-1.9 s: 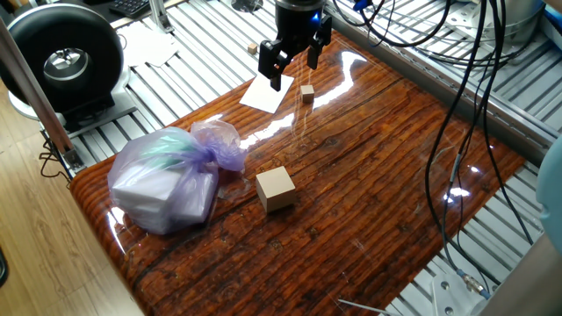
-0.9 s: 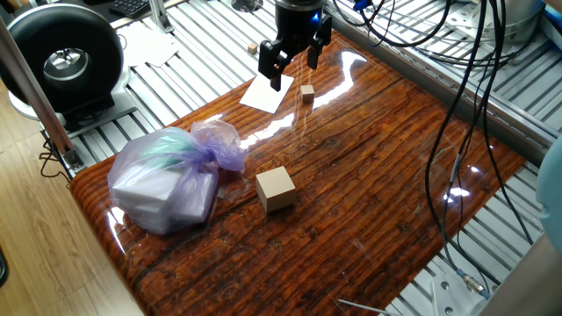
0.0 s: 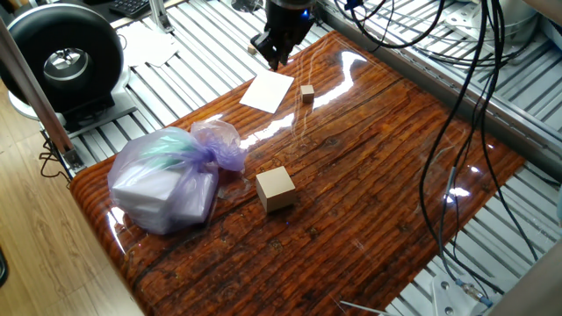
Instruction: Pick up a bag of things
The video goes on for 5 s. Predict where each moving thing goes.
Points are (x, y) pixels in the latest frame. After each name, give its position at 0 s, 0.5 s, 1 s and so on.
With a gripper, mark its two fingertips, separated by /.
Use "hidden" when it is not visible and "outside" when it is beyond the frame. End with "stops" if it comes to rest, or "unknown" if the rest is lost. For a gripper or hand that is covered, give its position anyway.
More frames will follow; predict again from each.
gripper: (276, 66)/(277, 65) (274, 62)/(274, 62) (267, 66)/(267, 66) (254, 75)/(255, 75) (252, 78)/(253, 78) (253, 82)/(254, 82) (240, 87)/(240, 87) (225, 93)/(225, 93) (223, 98)/(223, 98) (221, 99)/(222, 99) (221, 105)/(221, 105)

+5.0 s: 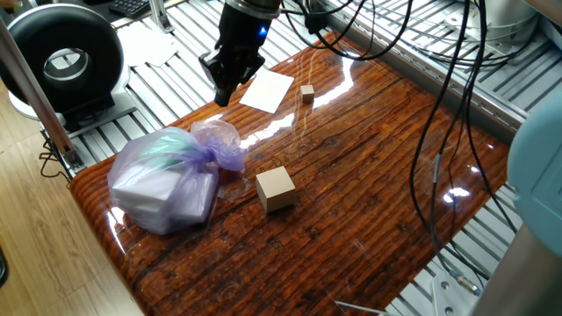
gripper: (221, 105)/(221, 105) (223, 111)/(224, 111) (228, 110)/(229, 110) (230, 111)/(231, 111) (230, 106)/(230, 105) (231, 105)/(231, 105) (229, 110)/(230, 109) (235, 120)/(236, 119) (234, 122)/(235, 122) (234, 118)/(235, 118) (221, 119)/(233, 115)

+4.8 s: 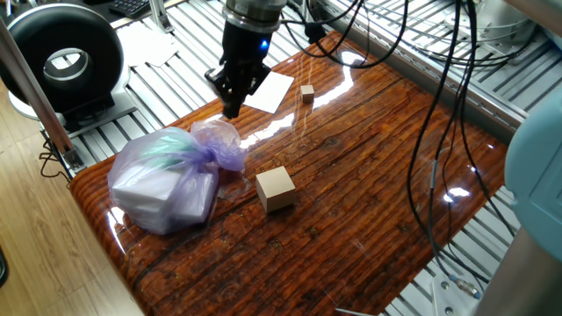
purple plastic bag of items: (171, 177) (171, 177) (171, 177) (171, 177) (171, 177) (171, 178) (170, 179) (169, 179) (175, 170) (188, 152) (198, 138)
gripper: (225, 118)/(234, 115) (204, 120)/(223, 114) (185, 119)/(210, 111) (192, 138)/(213, 126) (202, 150)/(221, 136) (199, 158)/(218, 143) (197, 162)/(212, 149) (203, 156)/(203, 156) (210, 137)/(210, 136) (218, 105)/(218, 105) (219, 90)/(220, 89)

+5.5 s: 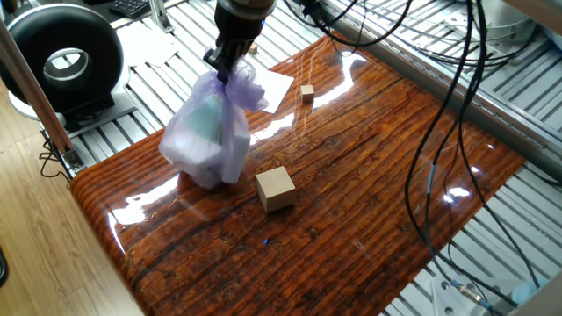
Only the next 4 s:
purple plastic bag of items: (210, 126) (222, 124) (237, 120) (249, 117) (263, 115) (278, 112) (283, 114) stops
gripper: (224, 81)/(224, 81) (230, 78)/(230, 77) (240, 74)/(241, 73) (254, 70)/(255, 70) (271, 70)/(272, 70) (287, 72)/(288, 72) (295, 74)/(296, 73) stops

